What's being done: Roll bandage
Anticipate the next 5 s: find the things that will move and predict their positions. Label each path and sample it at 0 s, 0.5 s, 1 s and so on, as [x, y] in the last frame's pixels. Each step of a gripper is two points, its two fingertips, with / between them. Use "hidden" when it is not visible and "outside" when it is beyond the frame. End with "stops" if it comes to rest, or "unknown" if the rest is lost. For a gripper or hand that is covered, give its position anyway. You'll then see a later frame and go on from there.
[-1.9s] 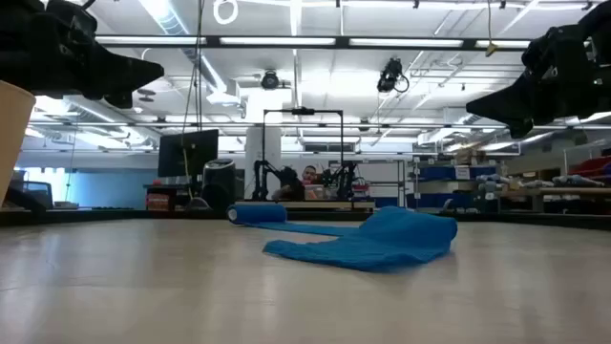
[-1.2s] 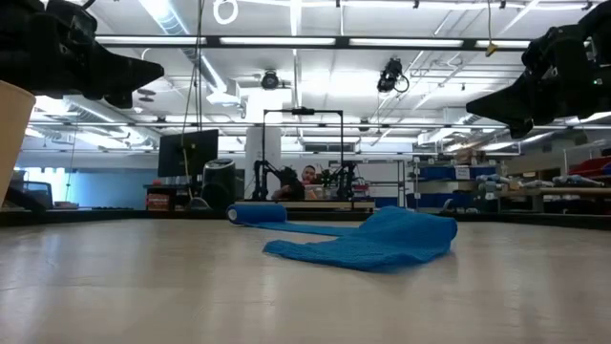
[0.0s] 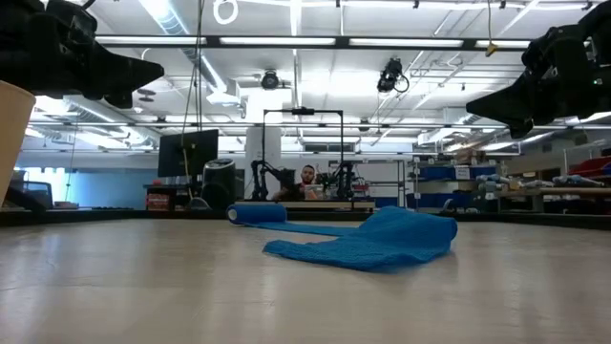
blue bandage roll: [353, 235] [353, 235] [353, 235] [353, 235] [353, 235] [353, 235] [353, 235] [353, 235] [353, 235] [352, 234] [368, 225]
robot's right gripper: [466, 110]/[465, 111] [466, 111]/[465, 111] [465, 105]/[465, 106] [465, 72]/[465, 73] [470, 48]/[469, 49] [440, 54]/[435, 59] [402, 46]/[394, 54] [405, 182]/[387, 176] [403, 260]/[378, 242] [388, 260]/[386, 259] [391, 108]/[391, 108]

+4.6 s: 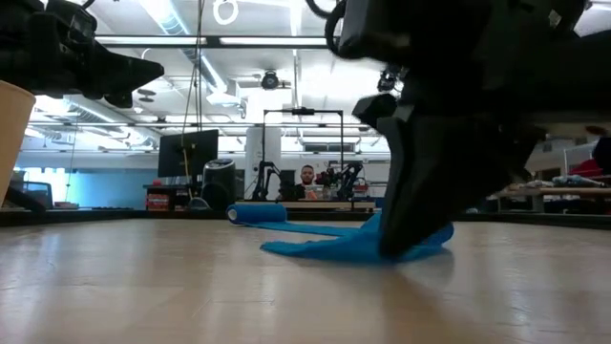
blue bandage roll: [351, 234] [372, 222] [393, 210] [397, 229] [400, 231] [401, 232] [409, 233] [419, 234] stops
robot's left gripper: [163, 72]/[161, 69] [163, 72]/[161, 69] [163, 72]/[161, 69] [163, 72]/[161, 69] [163, 70]/[161, 68] [161, 50]/[159, 47] [162, 48]/[159, 43] [161, 48]/[159, 43] [163, 57]/[160, 50] [165, 66]/[161, 59] [164, 22]/[153, 3]
robot's right gripper: [386, 246]/[384, 245] [407, 105]/[407, 105] [481, 149]/[481, 148] [561, 209]/[564, 207] [565, 191]/[567, 183] [504, 233]/[504, 233] [577, 243]/[577, 243] [532, 181]/[532, 181] [593, 248]/[593, 248] outside [531, 162]/[531, 162]

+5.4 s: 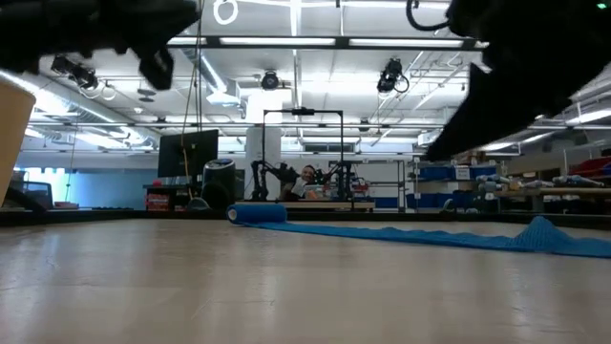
blue bandage roll: [422, 236] [422, 236] [422, 236] [422, 236] [422, 236] [425, 235] [428, 234] [430, 234] [433, 235] stops
robot's left gripper: [204, 7]/outside [243, 89]/[243, 88] [244, 184]/[252, 179] [231, 203]/[250, 196] [234, 209]/[253, 203] [244, 210]/[262, 202] [243, 214]/[261, 206] [264, 223]/[280, 212] [266, 221]/[282, 211] [275, 212]/[290, 200] [272, 205]/[287, 198]
robot's right gripper: [426, 157]/[426, 157] [398, 141]/[398, 141] [391, 143]/[392, 144] stops

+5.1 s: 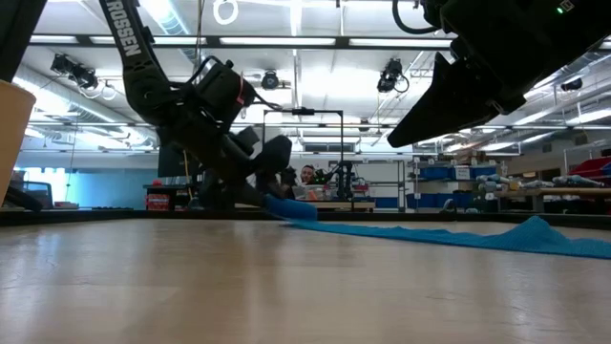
blue bandage roll: [435, 235] [435, 236] [438, 237] [417, 215] [377, 180] [348, 151] [341, 153] [343, 151] [347, 157] [346, 163] [341, 163]
robot's left gripper: [268, 204]/[284, 198] [272, 219]/[286, 213] [279, 220]/[289, 216] [298, 182]/[299, 181] [270, 99]/[270, 99] [231, 17]/[230, 16] [232, 16]/[231, 14] [238, 3]/[237, 1] outside outside outside
robot's right gripper: [391, 143]/[391, 143] [390, 142]/[390, 142] [389, 140]/[389, 140] [389, 139]/[390, 139] [385, 61]/[385, 61] outside outside outside outside [315, 2]/[315, 2] outside

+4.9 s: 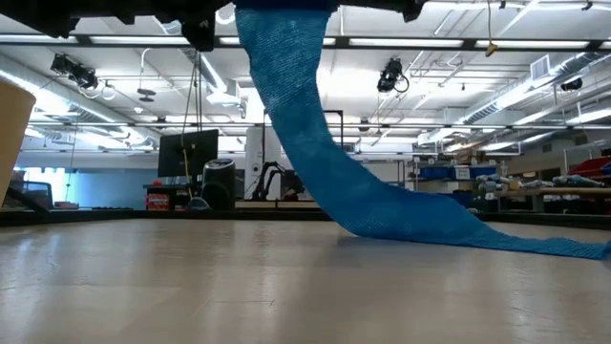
blue bandage roll: [346, 166] [322, 151] [296, 141] [296, 139] [291, 138] [286, 138] [284, 138] [279, 140] stops
robot's left gripper: outside outside outside [254, 5]/[254, 5] outside outside outside outside [242, 20]/[241, 20] stops
robot's right gripper: outside outside [515, 212]/[489, 201] [506, 208]/[490, 199] [521, 212]/[498, 201] [512, 229]/[489, 219] [504, 259]/[484, 248] [484, 33]/[482, 34] [507, 189]/[486, 180] [499, 223]/[478, 212] [506, 233]/[484, 221]

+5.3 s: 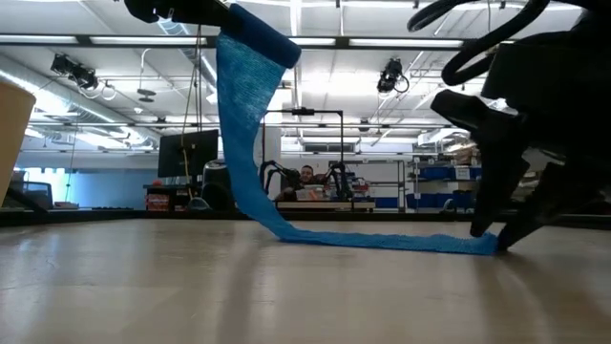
blue bandage roll: [277, 143] [296, 159] [286, 65] [266, 58] [249, 54] [236, 60] [222, 81] [209, 102] [198, 115] stops
robot's left gripper: [242, 24]/[241, 24] [241, 27]/[241, 27] [225, 89]/[224, 89] [214, 76]/[213, 77] [197, 57]/[196, 57] [191, 79]/[190, 79] outside outside outside outside outside
robot's right gripper: [489, 255]/[469, 241] [470, 181]/[469, 181] outside outside outside outside outside outside outside [340, 63]/[340, 65] [333, 119]/[332, 123]

